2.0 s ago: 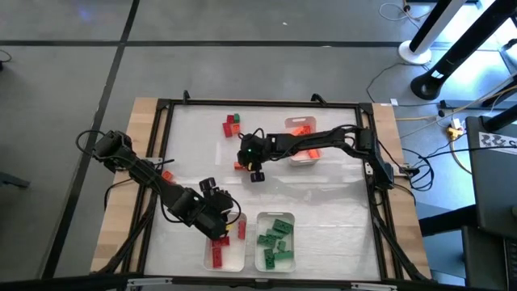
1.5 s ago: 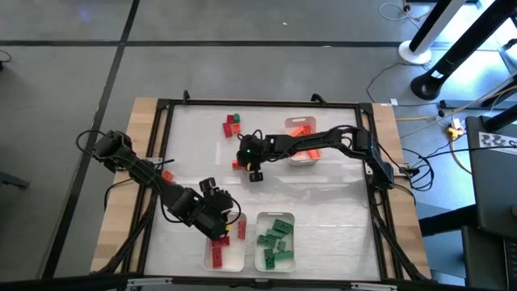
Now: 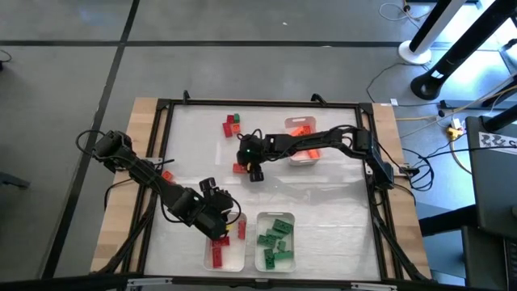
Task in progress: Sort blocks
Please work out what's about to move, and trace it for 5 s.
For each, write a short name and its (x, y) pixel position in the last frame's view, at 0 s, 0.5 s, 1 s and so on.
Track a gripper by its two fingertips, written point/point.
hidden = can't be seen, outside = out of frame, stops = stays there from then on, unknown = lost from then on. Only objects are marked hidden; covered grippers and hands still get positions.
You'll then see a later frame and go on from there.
orange block: (240, 168) (240, 169) (240, 169) (241, 167) (242, 167) (258, 158) (287, 152) (293, 151) stops
robot's left gripper: (227, 196)/(231, 209) (227, 196)/(231, 209) (227, 196)/(231, 209) (227, 197)/(231, 209) (227, 197)/(230, 209) (228, 186)/(232, 198) (206, 179)/(212, 190) (203, 188)/(208, 199) (197, 196)/(206, 204) (188, 197)/(197, 204) (186, 196)/(195, 204)
robot's right gripper: (244, 169)/(243, 159) (243, 167)/(241, 156) (242, 171)/(241, 159) (244, 173)/(243, 162) (245, 173)/(244, 167) (260, 165)/(258, 158) (296, 152)/(294, 144) (306, 146)/(304, 138) (306, 144)/(304, 136) (303, 143)/(301, 136) (298, 143)/(296, 134)

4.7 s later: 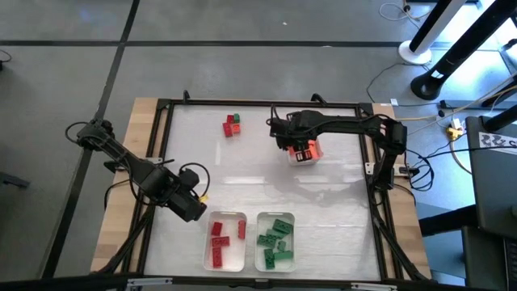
long red block: hidden hidden hidden hidden hidden hidden (211, 210) (218, 223) (226, 249) (230, 255) (230, 255)
robot's left gripper: (186, 196)/(196, 204) (184, 194)/(194, 202) (176, 194)/(187, 198) (168, 197)/(180, 198) (165, 195)/(177, 195) (169, 195)/(176, 196) (192, 206)/(198, 208) (212, 230)/(214, 235) (214, 230)/(216, 238) (208, 227)/(210, 234) (178, 196)/(184, 201)
robot's right gripper: (298, 143)/(297, 135) (301, 147)/(298, 135) (310, 132)/(305, 118) (310, 124)/(307, 109) (297, 130)/(294, 115) (276, 133)/(272, 118) (263, 144)/(258, 130) (263, 147)/(258, 135) stops

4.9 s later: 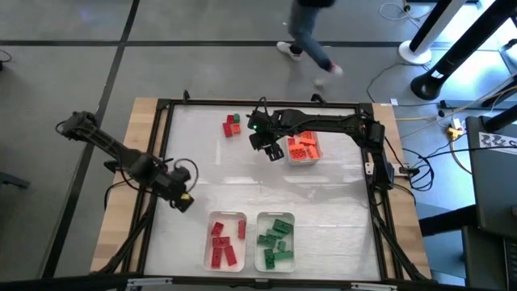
robot's left gripper: (184, 200)/(190, 205) (176, 186)/(183, 190) (182, 180)/(188, 184) (181, 176)/(186, 182) (186, 171)/(191, 178) (185, 172)/(190, 183) (174, 170)/(183, 179) (173, 172)/(182, 181) (174, 178)/(179, 189) (170, 170)/(169, 183) (168, 167)/(167, 179)

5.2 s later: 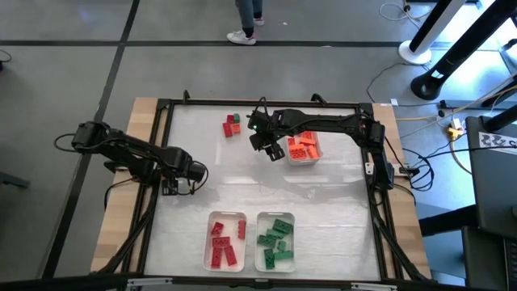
orange block: hidden (166, 176) (166, 176) hidden hidden hidden hidden (280, 141) (296, 142) (299, 144) (300, 145)
robot's left gripper: (169, 166)/(168, 179) (167, 167)/(166, 180) (164, 167)/(165, 179) (166, 168)/(166, 176) (171, 173)/(172, 178) (190, 171)/(191, 176) (221, 156)/(222, 162) (287, 134)/(290, 140) (301, 130)/(306, 140) (278, 133)/(282, 146) (238, 129)/(244, 140)
robot's right gripper: (265, 148)/(259, 136) (265, 148)/(259, 136) (265, 148)/(259, 136) (265, 148)/(260, 136) (271, 143)/(266, 130) (278, 134)/(273, 121) (301, 120)/(297, 105) (318, 113)/(314, 99) (316, 112)/(313, 98) (291, 115)/(288, 101) (272, 132)/(268, 119)

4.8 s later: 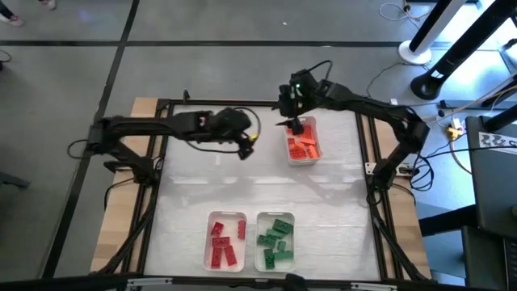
long red block: hidden hidden hidden (227, 129) (228, 131) (231, 130) (228, 151) (226, 185) (230, 226) (235, 244) (237, 249)
robot's left gripper: (252, 127)/(258, 139) (233, 133)/(237, 145) (226, 116)/(235, 122) (222, 123)/(232, 127) (221, 126)/(232, 129) (223, 131)/(229, 133) (223, 138)/(228, 141) (220, 186)/(223, 190) (224, 227)/(225, 234) (228, 222)/(229, 233) (241, 191)/(241, 201)
robot's right gripper: (277, 123)/(273, 109) (270, 139)/(265, 127) (267, 161)/(261, 148) (272, 182)/(264, 170) (273, 191)/(263, 179) (274, 191)/(264, 180) (277, 187)/(267, 175) (279, 178)/(271, 166) stops

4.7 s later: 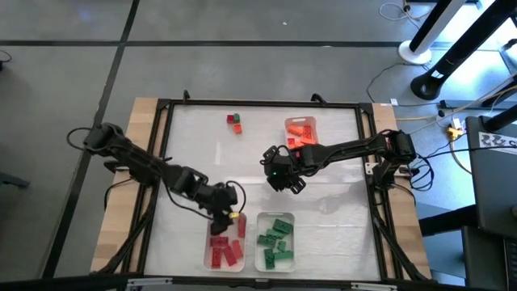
long red block: (229, 255) (229, 255) (229, 255) (229, 255) (230, 255) (230, 255) (231, 254) (233, 254) (237, 250) stops
long red block: (237, 249) (237, 249) (237, 249) (237, 249) (237, 249) (238, 248) (239, 248) (240, 247) (244, 243) stops
robot's left gripper: (232, 213)/(233, 224) (245, 160)/(246, 170) (229, 113)/(234, 121) (228, 113)/(230, 122) (232, 110)/(233, 119) (230, 110)/(232, 119) (230, 111)/(231, 120) (229, 112)/(230, 121) (230, 113)/(231, 121) (231, 116)/(232, 123) (228, 117)/(229, 122)

